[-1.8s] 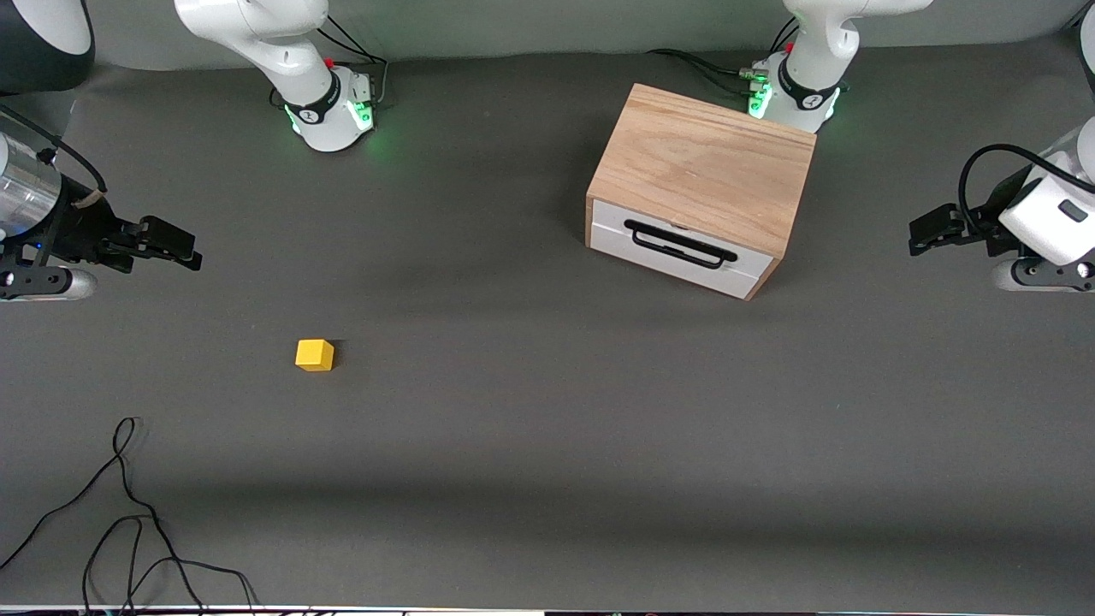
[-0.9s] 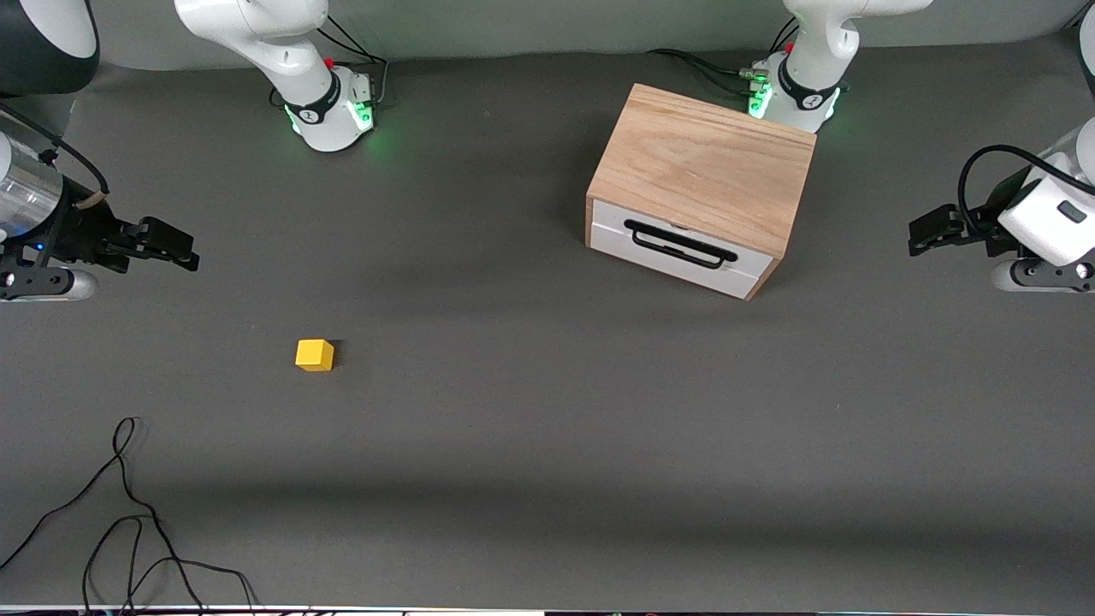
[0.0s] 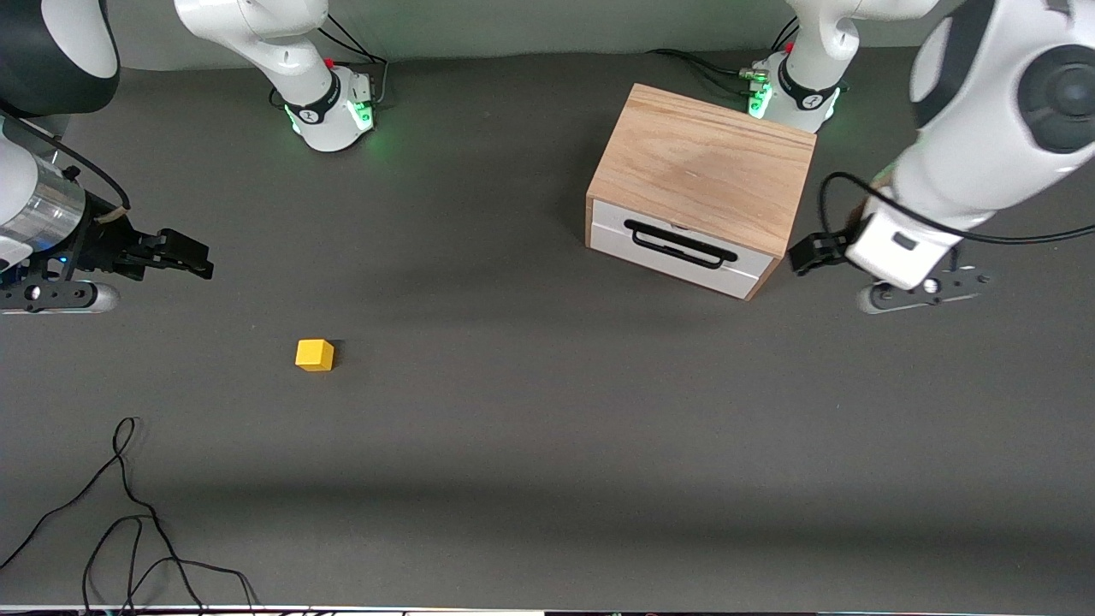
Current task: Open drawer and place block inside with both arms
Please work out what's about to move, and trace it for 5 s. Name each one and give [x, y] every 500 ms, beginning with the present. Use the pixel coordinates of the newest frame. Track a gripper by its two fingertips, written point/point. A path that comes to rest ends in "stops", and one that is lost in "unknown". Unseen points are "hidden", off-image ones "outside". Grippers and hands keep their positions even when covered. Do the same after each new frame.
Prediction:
robot's left gripper: [803, 269]/[869, 257] [727, 264]/[775, 226] [680, 249]/[711, 198] [665, 228]/[694, 176] [666, 247]/[694, 197] [663, 269]/[688, 224] [660, 278]/[685, 234] [658, 285]/[680, 240] [658, 289]/[677, 244] stops
robot's right gripper: [146, 273]/[209, 272] [151, 282]/[213, 281] [158, 285]/[219, 284] [162, 287]/[222, 286] [161, 287]/[221, 287] [154, 283]/[215, 283] [154, 283]/[215, 283] [162, 282]/[224, 281] [173, 281]/[235, 278] stops

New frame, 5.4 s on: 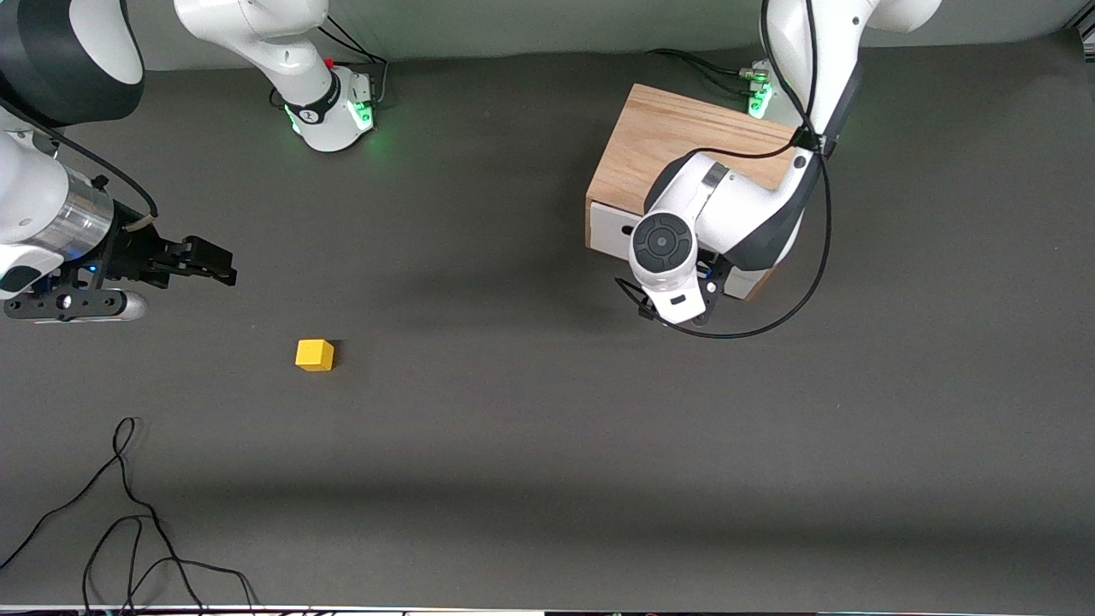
white-fronted wooden drawer: [691, 209] [688, 219] [685, 229] [683, 237] [678, 248] [672, 267] [670, 276] stops
robot's left gripper: [654, 302]/[673, 258] [649, 318]/[668, 274] [642, 330]/[662, 286] [637, 341]/[658, 297] [631, 356]/[651, 312] [628, 378]/[648, 333] [625, 389]/[645, 344] [624, 391]/[645, 347] [626, 396]/[649, 349] [709, 386]/[743, 337] [808, 347]/[861, 310]

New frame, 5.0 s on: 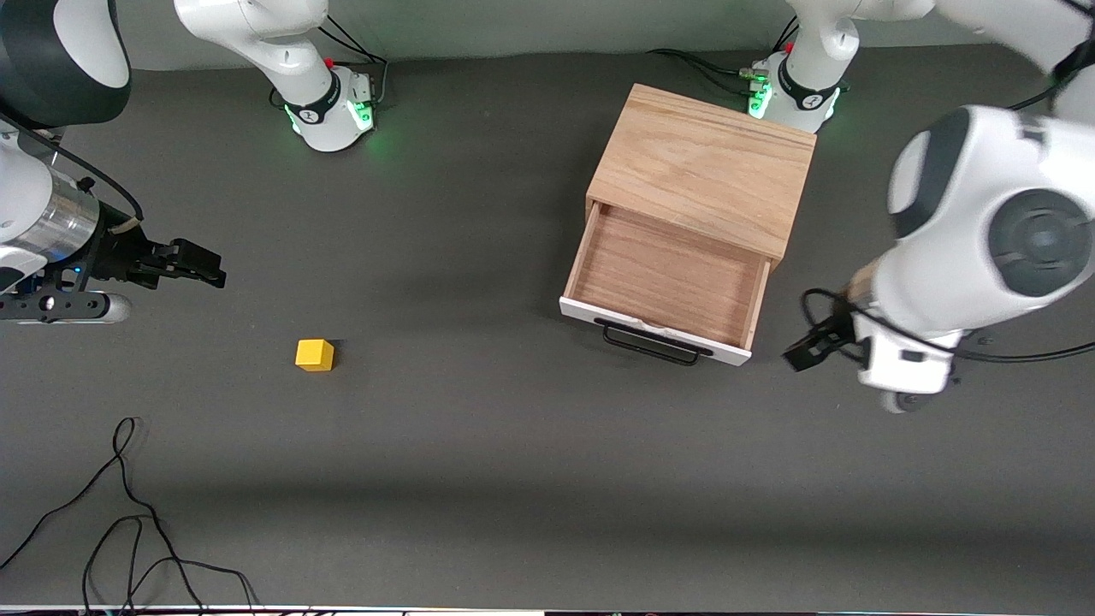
robot's left gripper: [798, 352]/[850, 313] [905, 303]/[970, 278] [916, 282]/[985, 266] [920, 268]/[992, 261] stops

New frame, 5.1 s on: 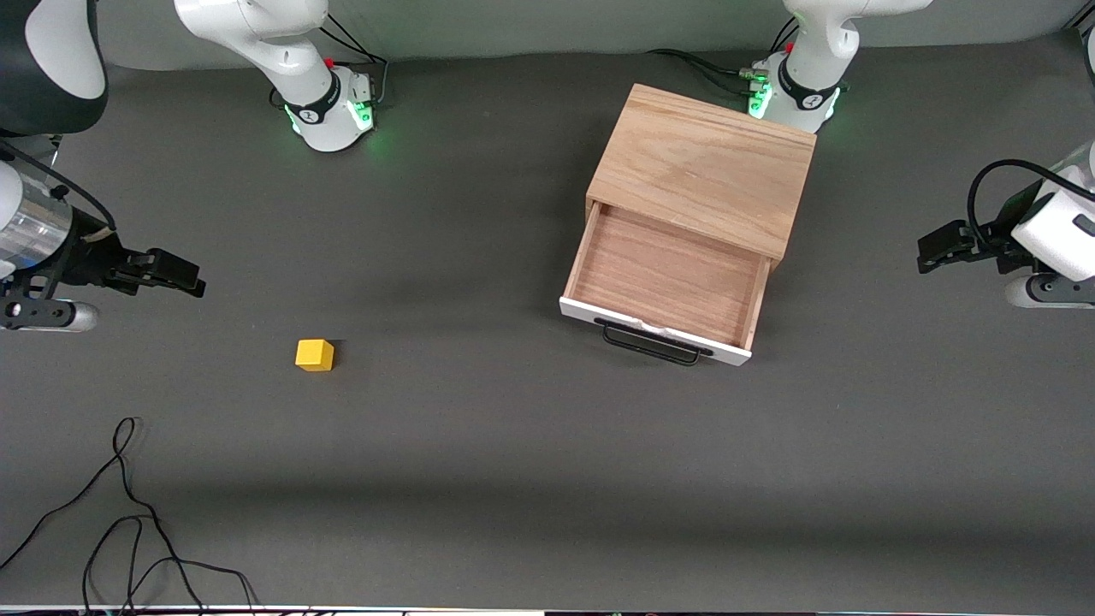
yellow block: [315, 354] [315, 354] [315, 354] [315, 354] [315, 354] [315, 354] [315, 354] [312, 354] [309, 356] [302, 352] [311, 325]
robot's right gripper: [139, 288]/[199, 291] [123, 290]/[182, 296] [165, 335]/[221, 339] [235, 379]/[286, 377] [267, 376]/[316, 375] [284, 350]/[329, 349] [280, 352]/[324, 352] [287, 356]/[327, 356] [297, 358]/[321, 358] [290, 355]/[317, 354] [286, 329]/[319, 328]

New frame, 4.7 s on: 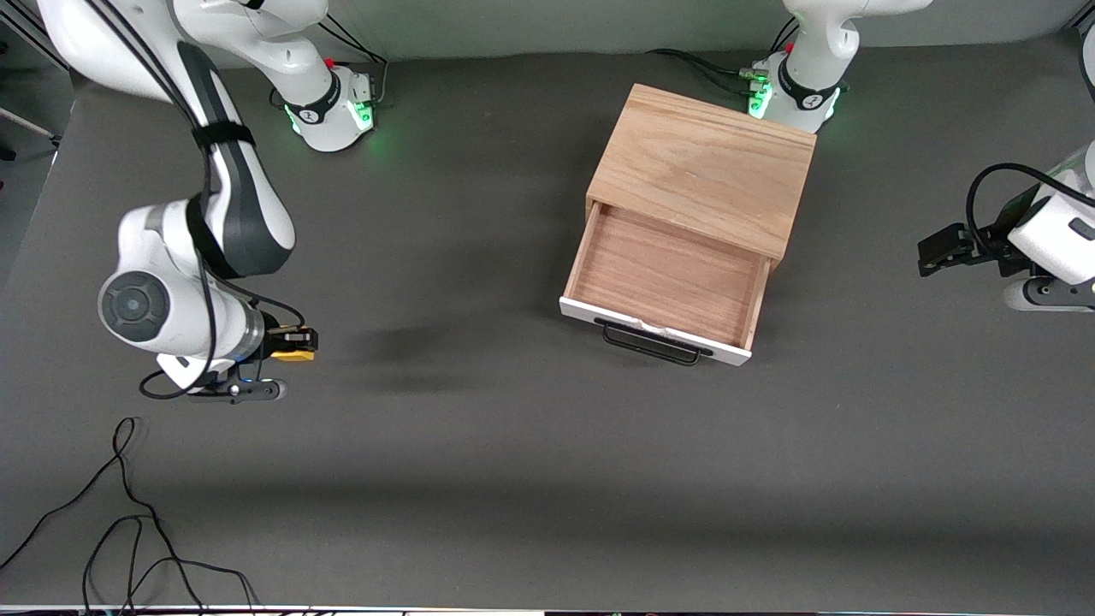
yellow block: [294, 346] [326, 306] [445, 249] [509, 248] [570, 252] [624, 257] [633, 268] stops
robot's right gripper: [280, 346]/[309, 345] [309, 309]/[343, 309] [421, 251]/[457, 251] [524, 237]/[558, 239] [585, 250]/[617, 252] [603, 267]/[633, 270] [616, 276]/[644, 280] [618, 276]/[645, 281] [618, 275]/[646, 280] [611, 270]/[660, 277] [605, 260]/[657, 269]

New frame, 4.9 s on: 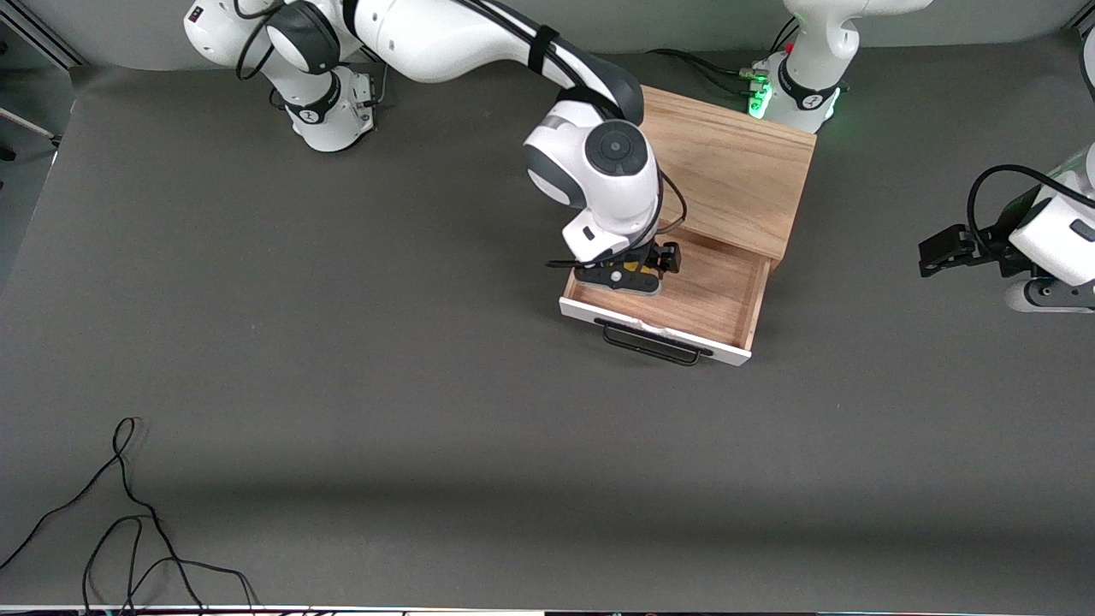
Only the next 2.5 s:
robot's right gripper: [609, 265]/[658, 273] [560, 260]/[619, 270] [421, 297]/[484, 303] [265, 301]/[323, 308] [178, 258]/[239, 262] [162, 255]/[222, 257]

